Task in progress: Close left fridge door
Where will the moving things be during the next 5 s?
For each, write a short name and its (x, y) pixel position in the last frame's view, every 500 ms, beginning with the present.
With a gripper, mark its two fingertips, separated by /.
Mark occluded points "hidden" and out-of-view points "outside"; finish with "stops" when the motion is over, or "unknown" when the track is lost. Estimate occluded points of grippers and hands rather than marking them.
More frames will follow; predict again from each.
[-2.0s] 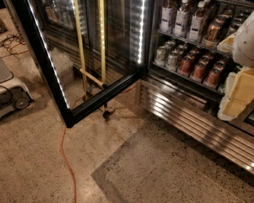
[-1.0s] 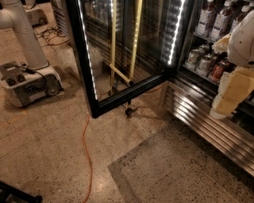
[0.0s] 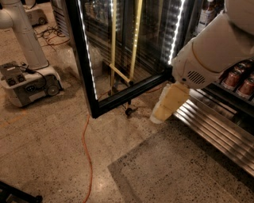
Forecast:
gripper: (154, 121)/(172, 64) (141, 123)/(161, 70) (138, 125)/(160, 75) (122, 129)/(143, 83) (115, 126)/(133, 85) (118, 112)/(126, 94) (110, 105)/(115, 98) (97, 102)/(101, 96) (85, 98)/(89, 93) (77, 95)/(81, 90) (75, 93)/(78, 89)

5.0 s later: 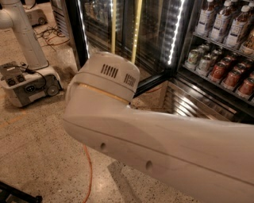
glass fridge door with steel frame: (124, 49) (124, 49) (124, 49) (124, 49) (124, 49) (124, 49) (124, 49) (130, 53) (144, 57) (146, 59) (146, 60)
gripper: (75, 93)/(78, 89) (63, 88)/(66, 84) (61, 81)/(63, 77) (64, 74)/(64, 70) (66, 67)/(65, 63) (64, 59)/(62, 55) (62, 51)/(59, 48) (61, 50)/(58, 48) (60, 50)/(57, 48) (60, 50)/(57, 48) (63, 51)/(61, 48)

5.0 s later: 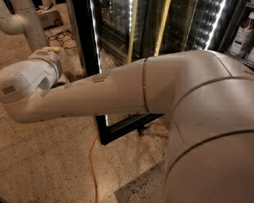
glass fridge door with steel frame: (146, 60) (146, 60) (146, 60) (146, 60) (131, 61) (108, 63) (85, 65) (97, 62) (97, 55) (72, 54) (62, 55)
gripper: (63, 51)/(61, 48) (72, 51)/(70, 47) (75, 50)/(73, 47) (77, 50)/(75, 46) (77, 50)/(75, 46) (78, 50)/(76, 46) (78, 51)/(76, 47) (77, 50)/(75, 46) (76, 50)/(74, 46) (76, 49)/(74, 45) (79, 48)/(77, 44)

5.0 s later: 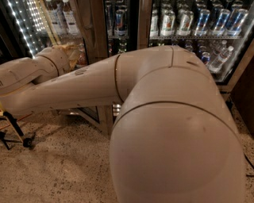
glass fridge door with steel frame: (62, 55) (63, 55) (62, 56) (66, 55) (69, 54) (69, 54) (67, 55) (68, 55) (69, 56) (71, 57) (71, 58)
gripper: (79, 48)/(77, 44) (77, 49)/(75, 45) (76, 49)/(74, 45) (78, 49)/(76, 46) (81, 49)/(79, 45) (96, 43)/(94, 40) (107, 35)/(105, 32) (108, 35)/(106, 32) stops

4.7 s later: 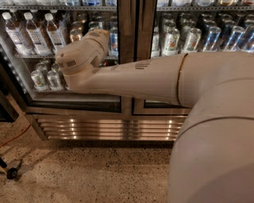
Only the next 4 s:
gripper: (109, 34)/(106, 31) (109, 34)/(107, 31) (107, 36)/(105, 33) (104, 40)/(102, 37) (101, 44)/(98, 41) (99, 51)/(96, 48) (94, 56)/(92, 52) (96, 58)/(94, 55) (98, 60)/(96, 57)

